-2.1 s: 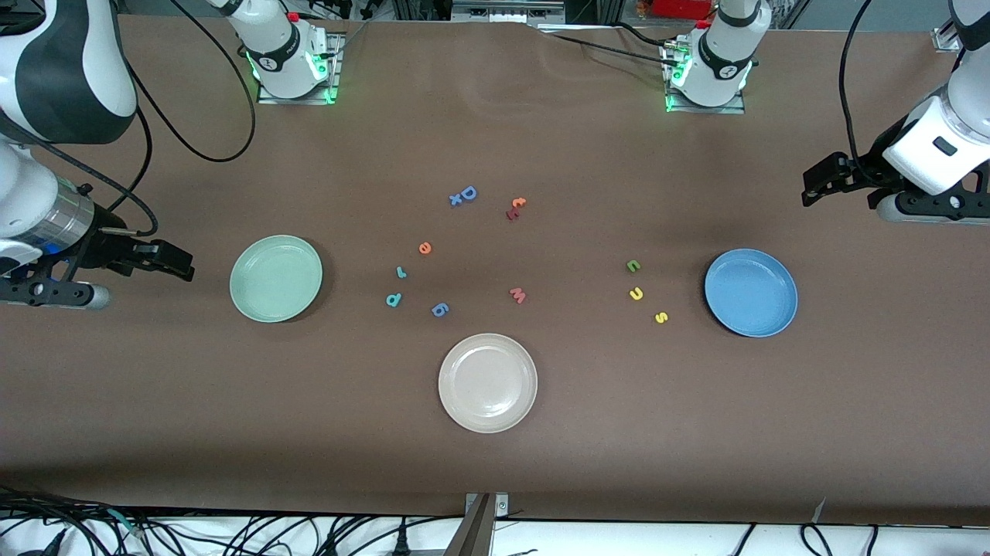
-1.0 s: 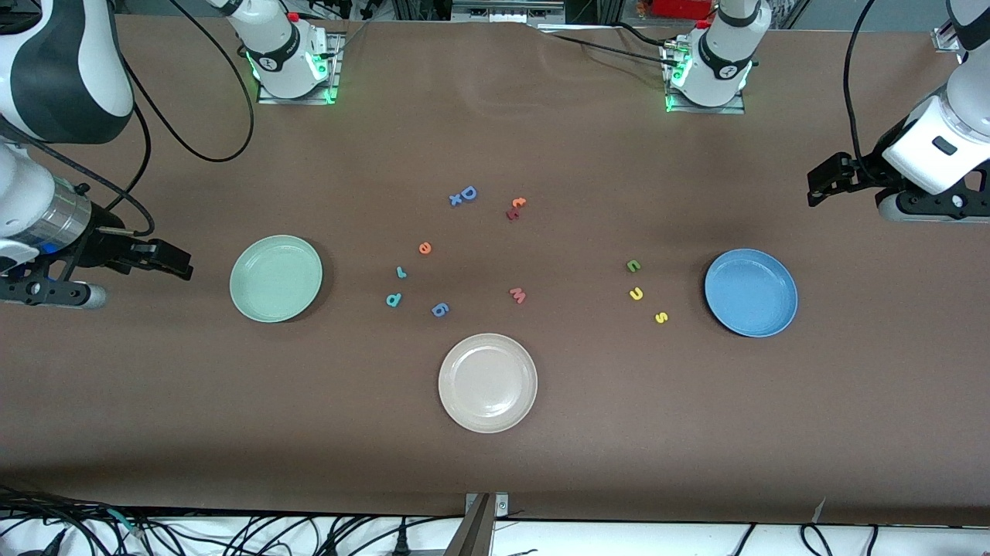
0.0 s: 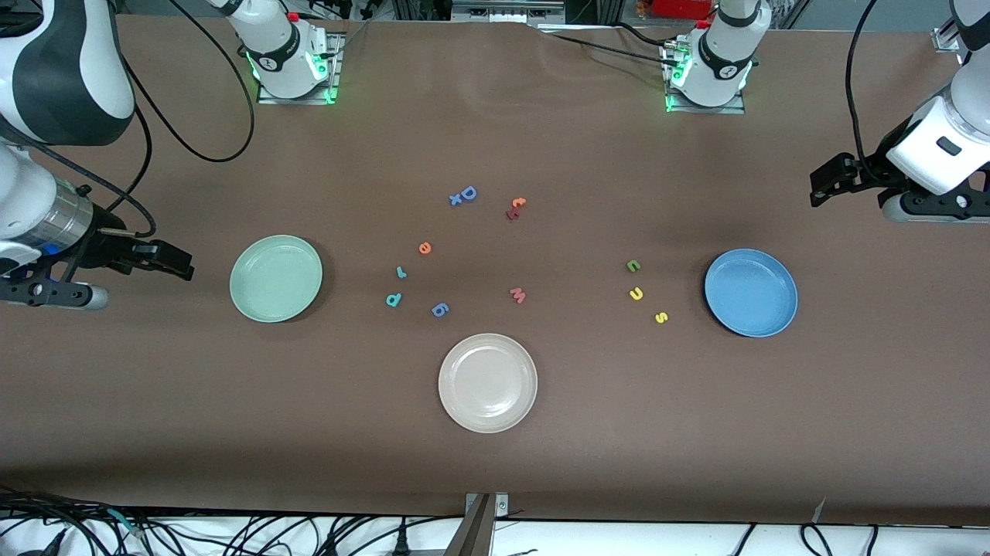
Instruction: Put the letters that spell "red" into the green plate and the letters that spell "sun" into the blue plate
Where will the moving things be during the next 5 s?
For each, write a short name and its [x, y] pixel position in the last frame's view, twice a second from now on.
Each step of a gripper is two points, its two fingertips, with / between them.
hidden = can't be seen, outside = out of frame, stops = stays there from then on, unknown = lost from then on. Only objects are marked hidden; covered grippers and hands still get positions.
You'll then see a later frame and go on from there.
robot's left gripper: [815, 200]/[876, 202] [815, 200]/[876, 202] [812, 200]/[873, 202] [795, 198]/[857, 202] [800, 202]/[861, 205] [803, 203]/[864, 206] [803, 203]/[864, 206] [803, 203]/[864, 206] [803, 203]/[864, 206] [794, 197]/[854, 200] [760, 216]/[816, 222]
robot's right gripper: [135, 270]/[190, 275] [136, 271]/[191, 276] [136, 270]/[191, 276] [138, 270]/[192, 275] [136, 270]/[191, 275] [137, 270]/[192, 275] [140, 270]/[195, 275] [142, 269]/[196, 275] [147, 269]/[202, 275] [217, 273]/[269, 282] [309, 292]/[353, 305]

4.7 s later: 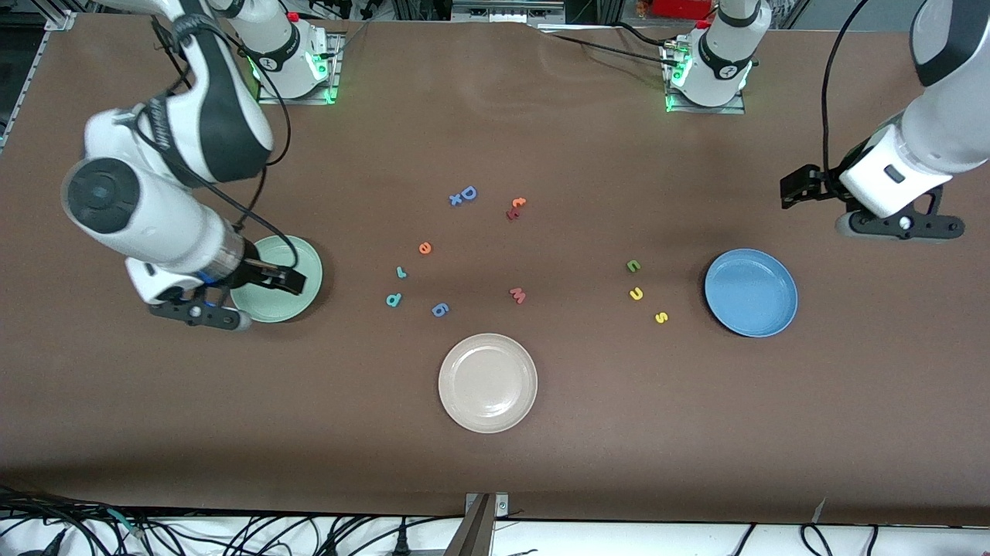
robot's left gripper: [785, 202]/[844, 206] [730, 226]/[783, 234] [683, 295]/[729, 301] [638, 322]/[679, 322] [641, 319]/[680, 318] [650, 317]/[680, 316] [660, 316]/[672, 315] [687, 310]/[700, 309] [737, 299]/[753, 299] [713, 295]/[754, 295] [638, 290]/[678, 281]
robot's right gripper: [248, 280]/[297, 290] [337, 296]/[377, 311] [358, 299]/[393, 318] [367, 289]/[400, 309] [380, 286]/[409, 304] [386, 292]/[405, 303] [390, 296]/[399, 302] [356, 289]/[367, 295] [283, 276]/[295, 281] [242, 282]/[255, 285] [252, 277]/[264, 280]

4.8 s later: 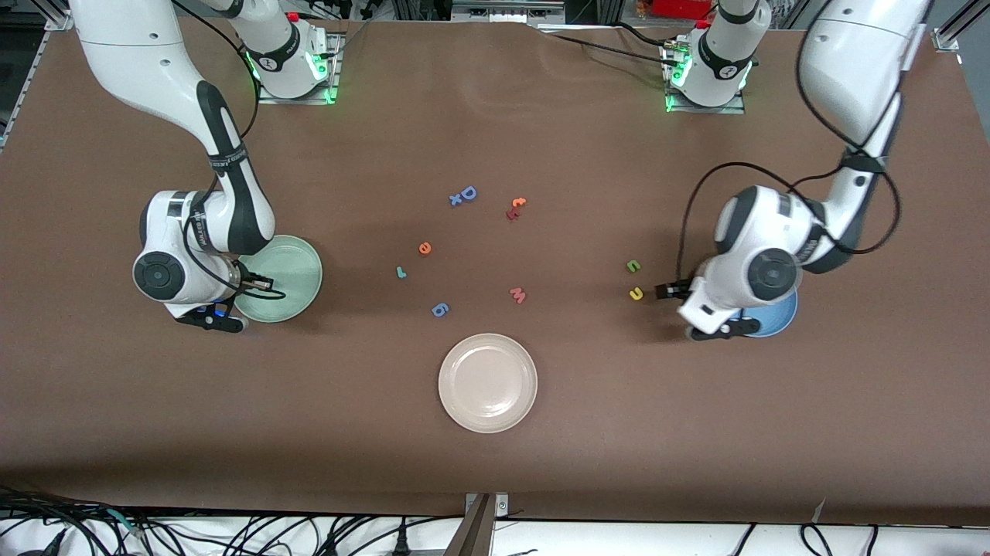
yellow letter u: [636, 293] hidden hidden hidden hidden hidden hidden hidden hidden hidden [749, 287]
robot's left gripper: [664, 290]/[705, 285] [614, 300]/[652, 289] [617, 303]/[654, 291] [622, 296]/[641, 291] [629, 295]/[640, 291] [686, 282]/[698, 278] [747, 282]/[762, 280] [717, 281]/[759, 277] [632, 265]/[672, 252] [619, 271]/[654, 258] [622, 268]/[640, 261]
robot's right gripper: [250, 279]/[262, 281] [245, 278]/[271, 283] [266, 264]/[307, 277] [342, 262]/[381, 277] [397, 246]/[431, 265] [404, 243]/[434, 261] [415, 237]/[437, 251] [421, 241]/[433, 249] [411, 239]/[420, 245] [319, 238]/[331, 243] [271, 275]/[283, 278]

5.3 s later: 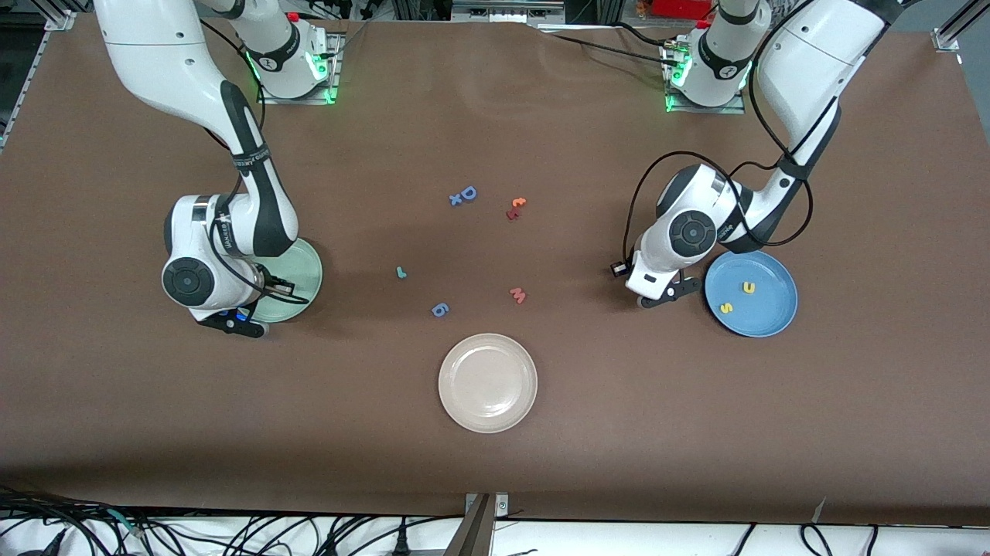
teal letter r: [401, 272] [401, 272] [401, 272] hidden hidden hidden hidden hidden hidden hidden [295, 283]
robot's left gripper: [625, 267]/[636, 263] [666, 259]/[677, 256] [732, 266]/[744, 265] [724, 267]/[754, 264] [717, 272]/[761, 271] [709, 230]/[763, 236] [752, 225]/[814, 235] [821, 216]/[883, 227] [829, 201]/[892, 211] stops
robot's right gripper: [270, 281]/[282, 284] [254, 280]/[290, 289] [302, 257]/[343, 268] [365, 271]/[405, 271] [382, 278]/[415, 274] [386, 273]/[405, 270] [393, 272]/[398, 272] [374, 272]/[380, 272] [289, 276]/[295, 276] [284, 280]/[295, 279] [239, 293]/[283, 289]

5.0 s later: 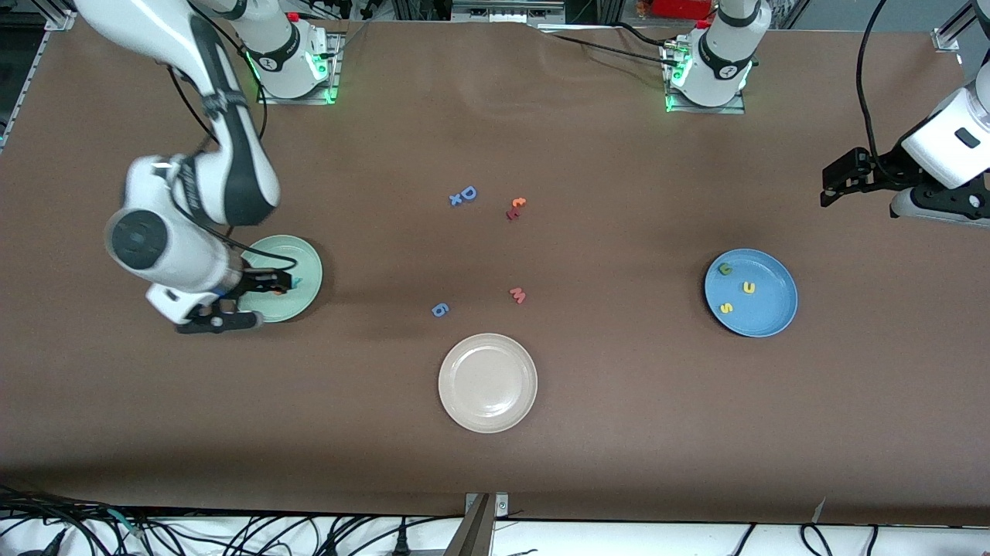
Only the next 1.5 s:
robot's right gripper: [239, 293]/[283, 289] [134, 265]/[193, 264] [97, 253]/[159, 253] [65, 230]/[128, 236]

